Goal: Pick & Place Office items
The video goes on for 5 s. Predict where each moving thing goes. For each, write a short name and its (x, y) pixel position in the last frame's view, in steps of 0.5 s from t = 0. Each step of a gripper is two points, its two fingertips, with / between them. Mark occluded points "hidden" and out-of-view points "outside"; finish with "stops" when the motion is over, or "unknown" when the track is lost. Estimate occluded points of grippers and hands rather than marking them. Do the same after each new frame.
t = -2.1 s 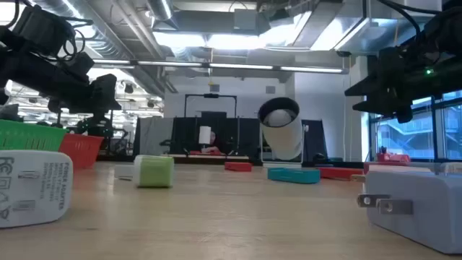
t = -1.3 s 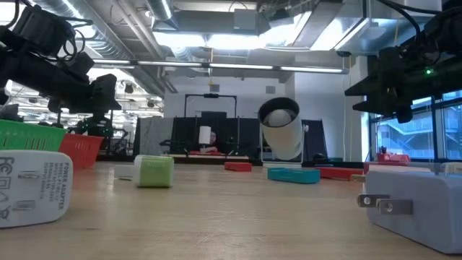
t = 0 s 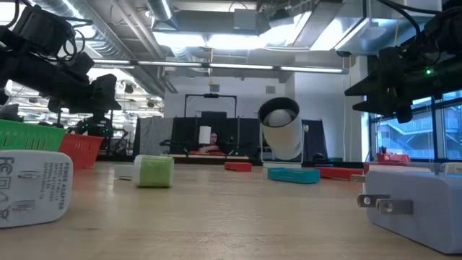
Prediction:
robot's left gripper: (109, 111)/(121, 109) (109, 111)/(121, 109) (109, 111)/(121, 109) (109, 111)/(121, 109) (109, 110)/(120, 110) (108, 109)/(120, 109) (117, 105)/(127, 95) (124, 99)/(132, 87) (129, 86)/(137, 75) (155, 68)/(161, 56) (189, 96)/(191, 89)
robot's right gripper: (344, 94)/(352, 107) (344, 94)/(352, 107) (344, 94)/(352, 107) (344, 94)/(352, 107) (344, 92)/(354, 109) (347, 92)/(357, 111) (347, 92)/(357, 111) (347, 92)/(357, 111) (348, 92)/(360, 111) stops

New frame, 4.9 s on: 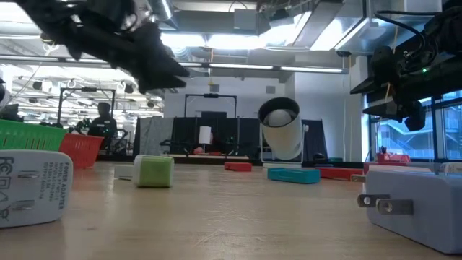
teal highlighter: hidden hidden (157, 158) (158, 159) (182, 100) (211, 26) (221, 38) (178, 94) (93, 111) hidden hidden
robot's left gripper: (187, 87)/(189, 77) (169, 138)/(167, 140) (159, 164)/(151, 169) (155, 166)/(153, 167) (199, 135)/(199, 133) (226, 20)/(227, 17) (232, 44)/(233, 41) (191, 107)/(194, 105) (97, 121)/(100, 120) (49, 145)/(52, 145) (49, 149)/(54, 150)

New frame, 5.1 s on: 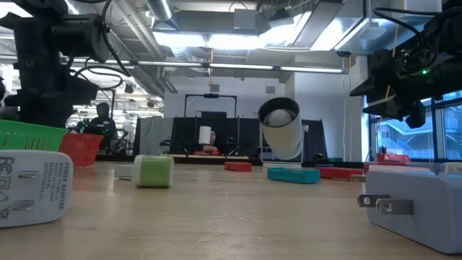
robot's left gripper: (49, 148)/(55, 150) (92, 113)/(100, 111) (185, 55)/(192, 47) (231, 88)/(239, 87) (244, 137)/(247, 141) (237, 159)/(244, 163) (242, 144)/(251, 139) (219, 147)/(236, 139) (219, 154)/(239, 144) (231, 168)/(250, 158) (239, 160)/(253, 159)
robot's right gripper: (349, 95)/(362, 110) (349, 95)/(362, 110) (350, 93)/(362, 111) (350, 93)/(362, 111) (345, 91)/(354, 111) stops

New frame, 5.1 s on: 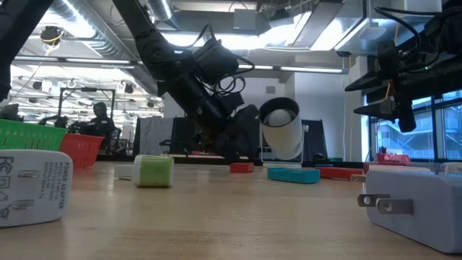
red highlighter: (242, 168) (242, 168) (243, 168) (244, 168) (243, 168) (243, 168) (243, 148) (242, 125) (241, 101) (130, 95) hidden
robot's left gripper: (238, 161)/(253, 158) (238, 166)/(251, 169) (244, 166)/(252, 168) (247, 167)/(257, 168) (240, 162)/(252, 164) (232, 173)/(243, 175) (271, 114)/(280, 108) (277, 24)/(283, 15) (258, 86)/(266, 75) (122, 100)/(126, 96) (41, 140)/(42, 141)

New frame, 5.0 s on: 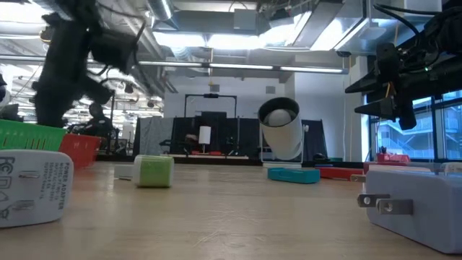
red wall charger: (385, 169) (385, 169) (385, 169) (385, 169) (385, 169) (385, 169) (385, 169) (385, 169) (383, 168) (362, 154) (302, 95)
robot's left gripper: (41, 140)/(42, 141) (36, 149)/(38, 151) (78, 116)/(81, 114) (170, 80)/(178, 73) (208, 44)/(215, 31) (203, 48)/(211, 37) (199, 54)/(208, 44) (194, 61)/(203, 52) (190, 65)/(199, 57) (186, 65)/(196, 58) (196, 58)/(205, 48)
robot's right gripper: (344, 92)/(354, 110) (344, 92)/(354, 110) (345, 92)/(355, 110) (347, 92)/(358, 110) (348, 93)/(359, 109) (354, 119)/(374, 137) (356, 148)/(388, 159) (359, 170)/(394, 175) (369, 177)/(394, 179) (347, 160)/(367, 163) (285, 92)/(297, 99)

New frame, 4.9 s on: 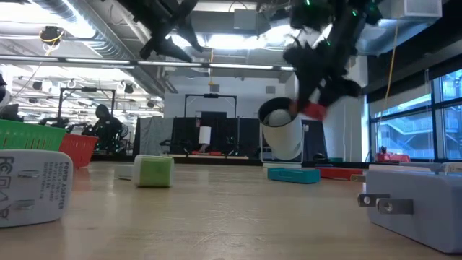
red wall charger: (308, 110) (275, 37) (262, 30) (250, 44) (244, 43) (244, 43) (248, 39) (234, 53) (150, 47) (30, 53) hidden
robot's left gripper: (192, 61)/(202, 52) (203, 47)/(212, 35) (221, 24)/(230, 5) (234, 42)/(245, 22) (240, 44)/(248, 26) (241, 44)/(246, 34) (241, 43)/(246, 33) (233, 60)/(239, 50) (150, 58)/(158, 45) outside outside
robot's right gripper: (296, 108)/(309, 115) (266, 38)/(275, 40) (254, 37)/(260, 35) (246, 54)/(250, 46) (239, 49)/(243, 43) (237, 46)/(242, 41) (238, 29)/(245, 34) (277, 13)/(281, 27) (301, 14)/(305, 27) (299, 21)/(306, 29) (300, 21)/(306, 29)

